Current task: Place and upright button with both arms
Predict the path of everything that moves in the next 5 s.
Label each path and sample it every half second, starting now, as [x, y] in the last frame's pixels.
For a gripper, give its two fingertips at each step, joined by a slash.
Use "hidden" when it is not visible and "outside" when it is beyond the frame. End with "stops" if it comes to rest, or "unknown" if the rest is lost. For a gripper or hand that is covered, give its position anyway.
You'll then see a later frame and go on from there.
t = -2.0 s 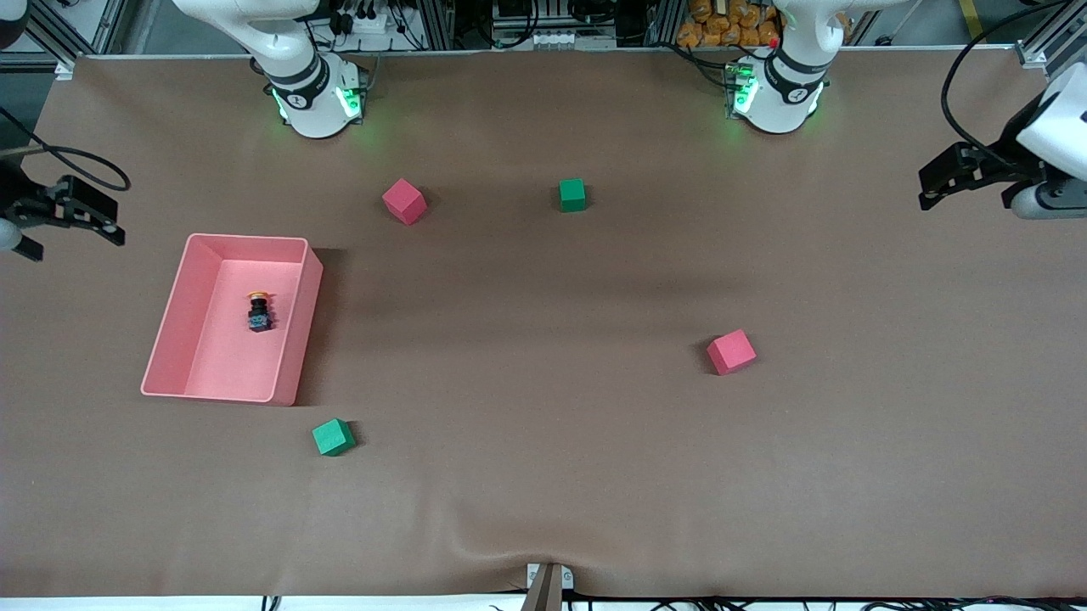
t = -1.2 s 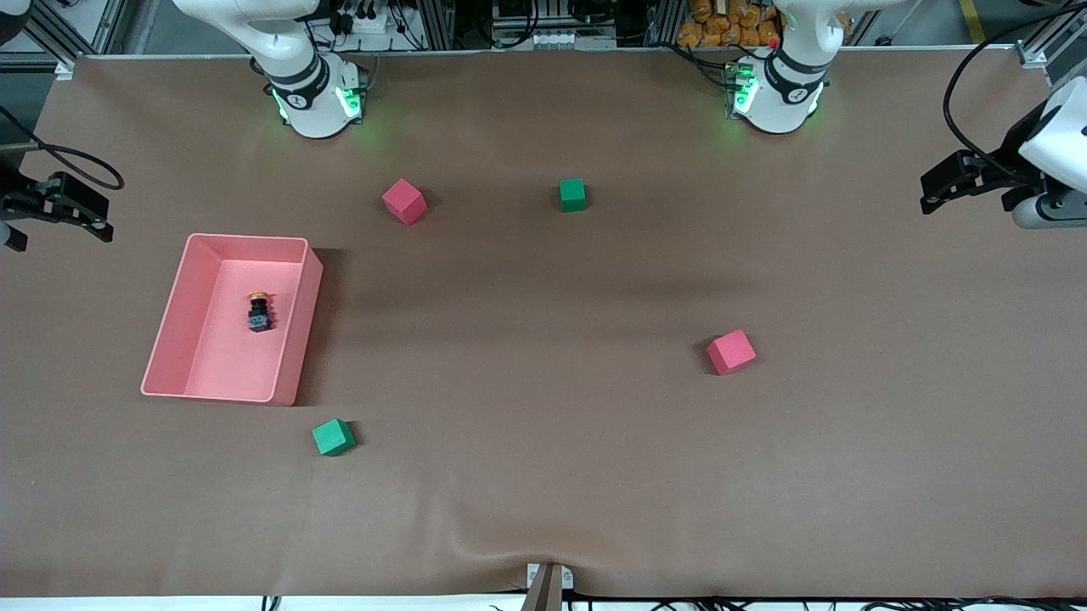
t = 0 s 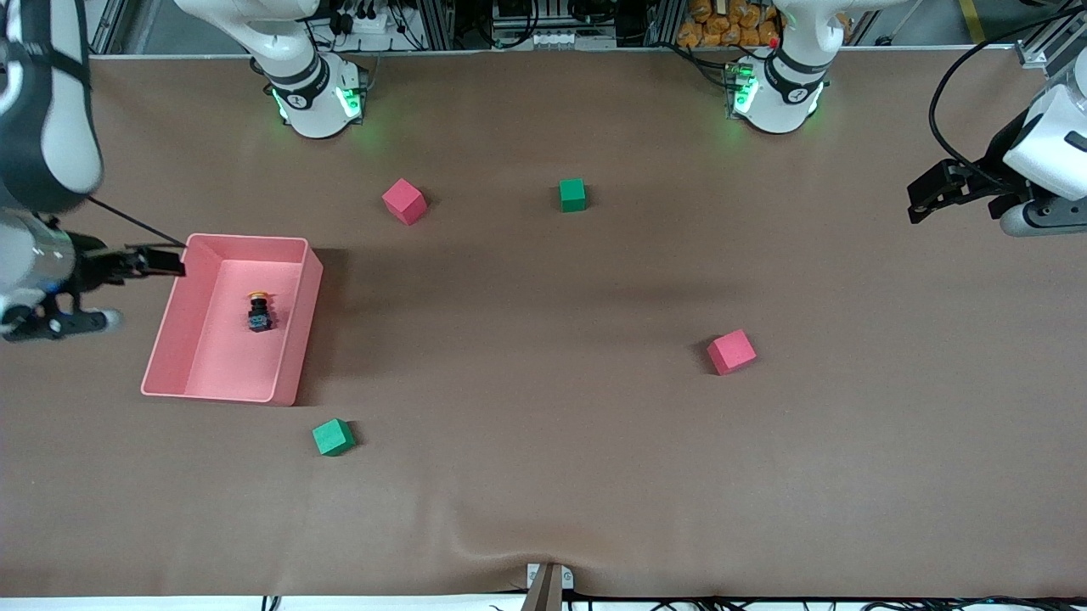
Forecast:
black push button with orange cap: [260, 312] [260, 312] [260, 312] [260, 312] [260, 312] [260, 312] [260, 312] [260, 312] [243, 312] [230, 313] [265, 312]
robot's right gripper: [125, 279]/[182, 271] [176, 316]/[224, 303] [203, 332]/[246, 317] [226, 327]/[266, 311] [238, 320]/[277, 305] [241, 317]/[279, 301] [242, 316]/[277, 299] [253, 310]/[268, 302] [241, 313]/[256, 306] [219, 308]/[235, 300] [252, 315]/[269, 308]

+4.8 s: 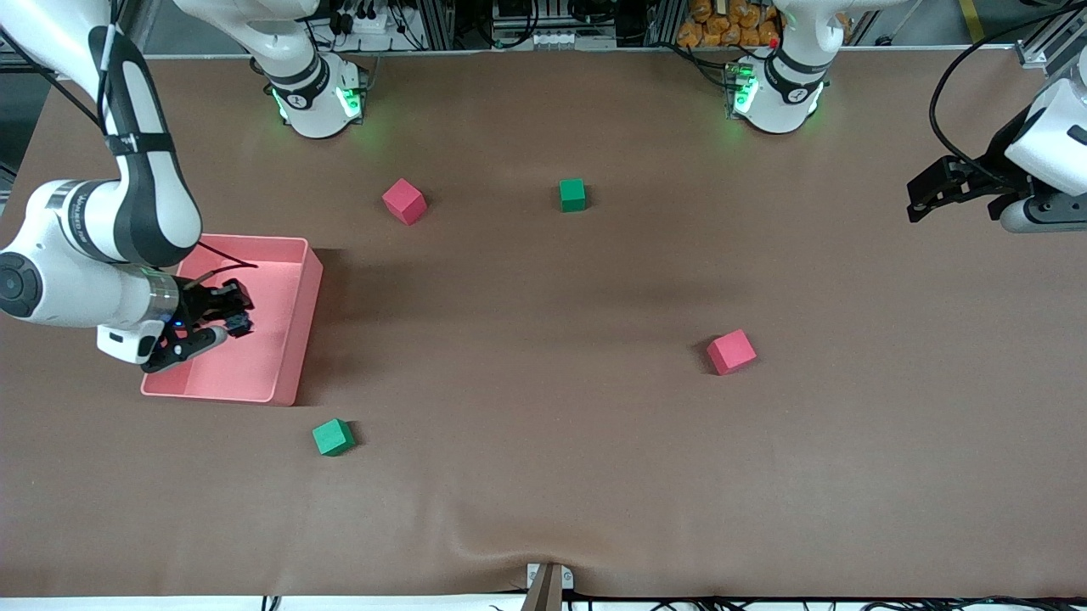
black push button with orange cap: [236, 314] [312, 309] [387, 304] [448, 306] [490, 314] [508, 316] stops
robot's left gripper: [914, 216]/[988, 213] [913, 216]/[988, 213] [912, 217]/[987, 214] [912, 217]/[986, 214] [912, 217]/[986, 214] [912, 217]/[986, 214] [912, 217]/[986, 214] [912, 217]/[986, 214] [910, 217]/[984, 214] [900, 220]/[974, 218] [883, 230]/[956, 228]
robot's right gripper: [232, 312]/[249, 304] [304, 313]/[322, 306] [391, 295]/[409, 290] [437, 301]/[455, 297] [485, 311]/[502, 308] [499, 307]/[516, 305] [501, 303]/[518, 302] [503, 314]/[521, 312] [493, 316]/[532, 312] [490, 325]/[536, 319] [409, 324]/[466, 313]

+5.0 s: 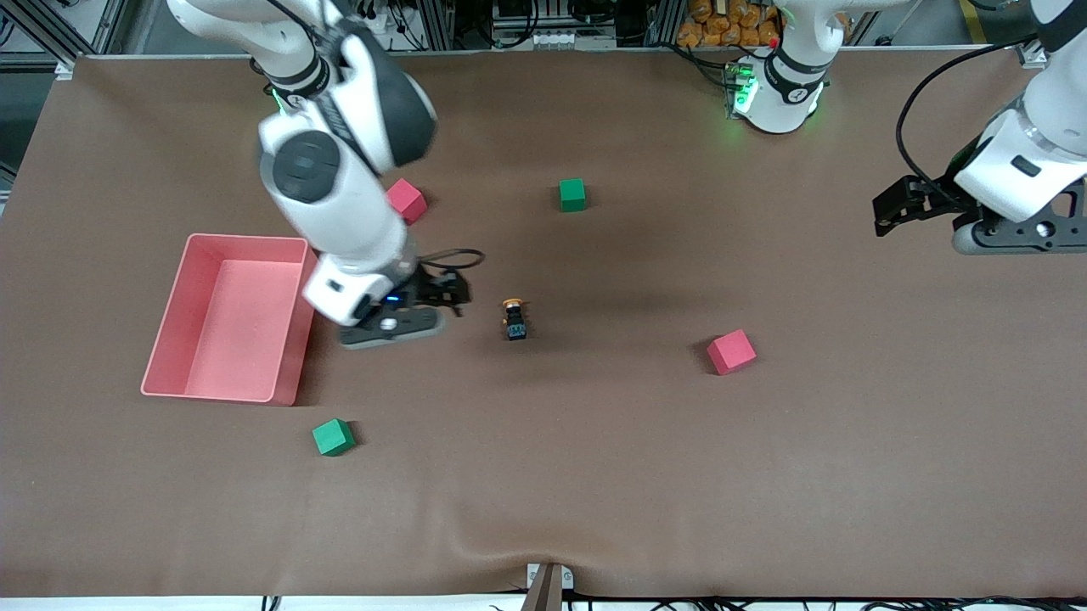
robot's left gripper: [881, 230]/[953, 229] [825, 247]/[894, 245] [734, 284]/[796, 279] [620, 331]/[674, 321] [555, 335]/[605, 326] [517, 338]/[565, 331] [500, 335]/[540, 331] [502, 336]/[534, 333] stops
robot's right gripper: [401, 323]/[458, 312] [248, 319]/[312, 310] [122, 315]/[190, 304] [74, 291]/[145, 279] [57, 272]/[129, 262] [60, 252]/[132, 243] [71, 250]/[140, 239] [65, 252]/[135, 242] [63, 260]/[134, 250] [69, 261]/[138, 250] [84, 262]/[149, 249]

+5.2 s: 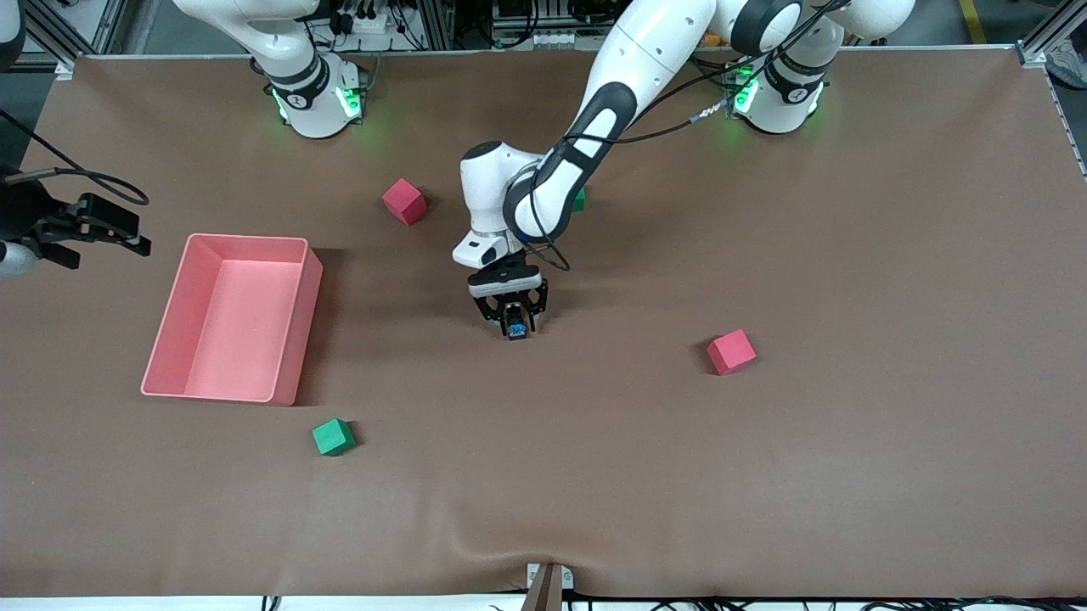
black push button with orange cap: [515, 321] [515, 321] [515, 321] [512, 320] [508, 322] [516, 339] [523, 354] [516, 351] [498, 340] stops
robot's left gripper: [505, 332]/[531, 328] [506, 332]/[530, 328] [506, 329]/[525, 326] [506, 329]/[525, 326] [499, 331]/[518, 326] [513, 350]/[530, 341] [526, 371]/[540, 359] [520, 368]/[531, 353] [500, 352]/[506, 334] [493, 351]/[496, 332] [487, 345]/[492, 328]
robot's right gripper: [81, 261]/[147, 249] [76, 261]/[141, 250] [76, 261]/[141, 250] [77, 259]/[142, 248] [77, 259]/[142, 248] [77, 259]/[142, 248] [77, 259]/[142, 248] [75, 259]/[140, 247] [45, 246]/[116, 235] [37, 243]/[110, 233] [36, 242]/[109, 233]

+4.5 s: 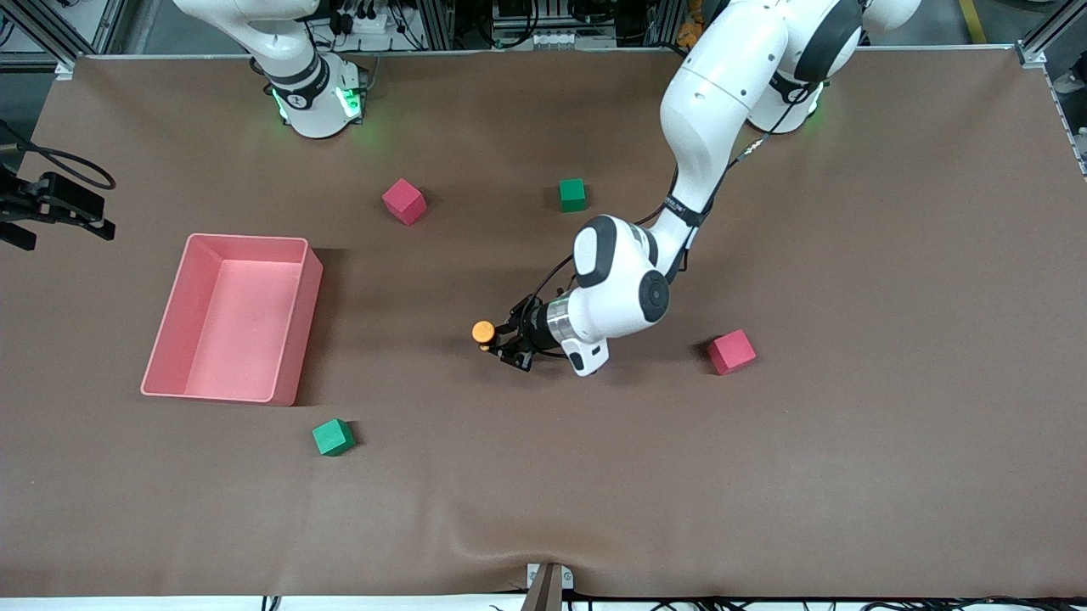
robot's left gripper: [492, 351]/[496, 332] [487, 345]/[492, 328] [497, 346]/[502, 329] [498, 349]/[505, 326] [492, 360]/[504, 320] [539, 392]/[553, 347] [608, 407]/[627, 360] [660, 396]/[689, 354] [697, 383]/[739, 350] [750, 365]/[804, 342] [815, 325]/[874, 305]

